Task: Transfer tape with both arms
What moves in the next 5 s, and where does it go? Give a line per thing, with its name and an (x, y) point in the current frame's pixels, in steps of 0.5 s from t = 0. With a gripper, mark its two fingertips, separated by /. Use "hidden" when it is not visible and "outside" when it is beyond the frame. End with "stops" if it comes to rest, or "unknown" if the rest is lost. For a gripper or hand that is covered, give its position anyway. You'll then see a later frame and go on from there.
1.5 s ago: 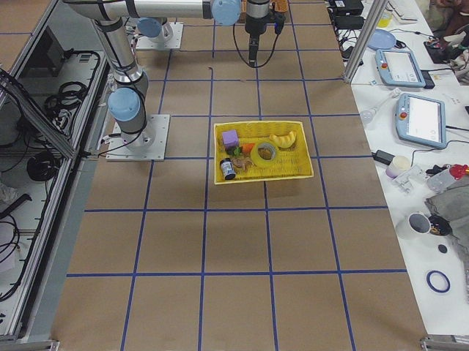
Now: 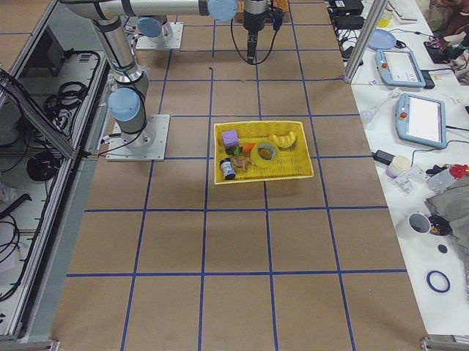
yellow tape roll: (265, 154) (265, 154) (265, 154) (265, 154) (265, 154) (265, 154) (268, 150) (273, 145) (277, 139) (274, 104) (259, 75)
robot's right gripper: (252, 49)/(250, 63) (252, 49)/(251, 63) (253, 49)/(251, 63) (258, 63)/(254, 78) (270, 96)/(271, 113) (272, 127)/(273, 144) (266, 137)/(266, 154) (266, 142)/(265, 151) (276, 135)/(276, 139) (279, 92)/(278, 95) (264, 64)/(262, 67)

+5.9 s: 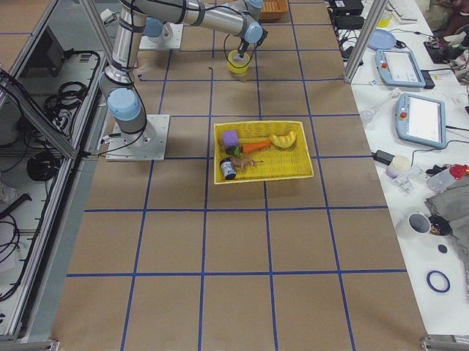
robot's left gripper: outside outside outside/(254, 3) (250, 23)/(249, 31) (247, 42)/(246, 50) (248, 48)/(247, 56) (249, 52)/(248, 61) (248, 56)/(247, 62) (252, 46)/(252, 48) (259, 13)/(259, 15) outside
robot's right gripper: (243, 55)/(241, 58) (248, 50)/(242, 59) (262, 57)/(257, 69) (265, 62)/(263, 75) (259, 60)/(258, 74) stops

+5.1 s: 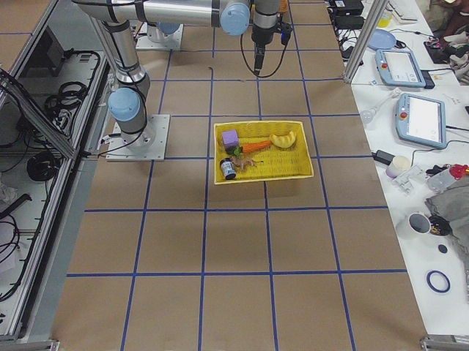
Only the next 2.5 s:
robot's left gripper: outside outside outside outside outside/(261, 3) outside

